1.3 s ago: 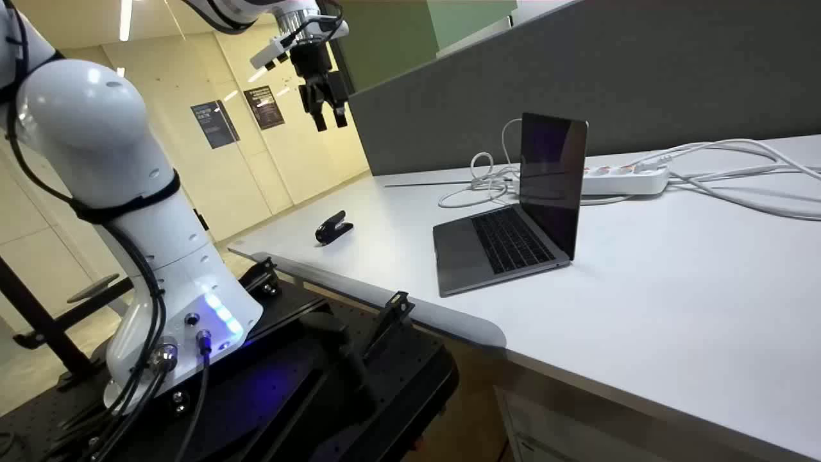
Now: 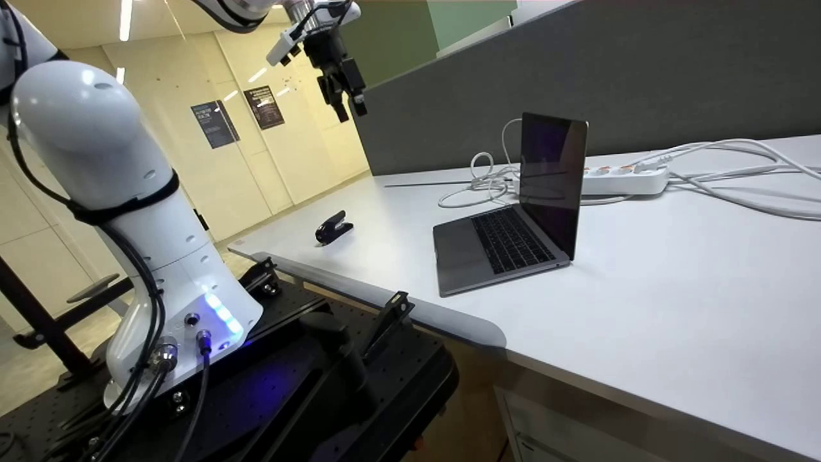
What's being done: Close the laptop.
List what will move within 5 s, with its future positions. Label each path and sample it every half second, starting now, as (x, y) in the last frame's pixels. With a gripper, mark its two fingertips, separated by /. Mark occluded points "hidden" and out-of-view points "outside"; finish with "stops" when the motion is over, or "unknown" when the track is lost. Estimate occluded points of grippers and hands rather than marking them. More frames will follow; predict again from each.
gripper: (363, 115)/(345, 120) (414, 85)/(400, 93) (429, 81)/(418, 83) (449, 79)/(439, 79) (512, 64)/(502, 58) (526, 85)/(517, 73) (527, 91)/(517, 80) (543, 88)/(525, 83) (579, 82)/(555, 80) (582, 103)/(557, 101) (569, 118)/(544, 114)

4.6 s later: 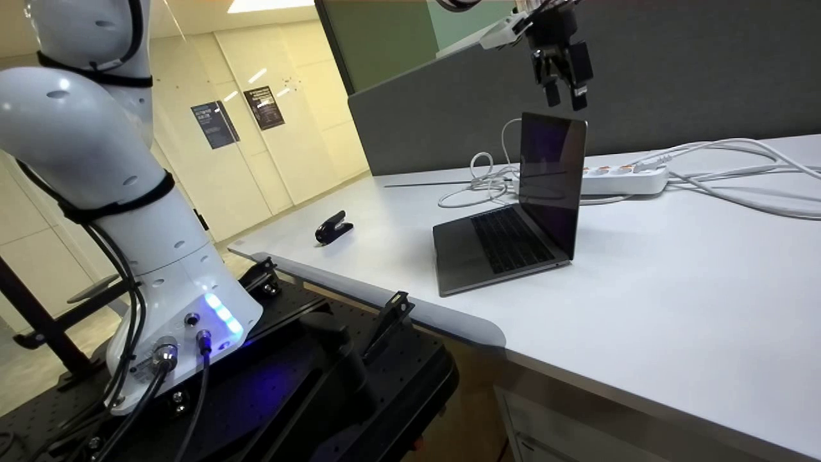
gray laptop with stickers: (521, 219) (521, 219) (519, 219) (506, 230) (498, 236) (496, 239) (495, 241) (497, 245) stops
gripper: (580, 107)/(555, 104) (567, 119)/(541, 116) (557, 127)/(533, 122) (517, 140)/(499, 132) (462, 160)/(454, 151) (441, 181)/(435, 171) (436, 202)/(431, 190) (449, 221)/(441, 209) (465, 239)/(453, 228) (469, 243)/(454, 233) (470, 230)/(454, 219)

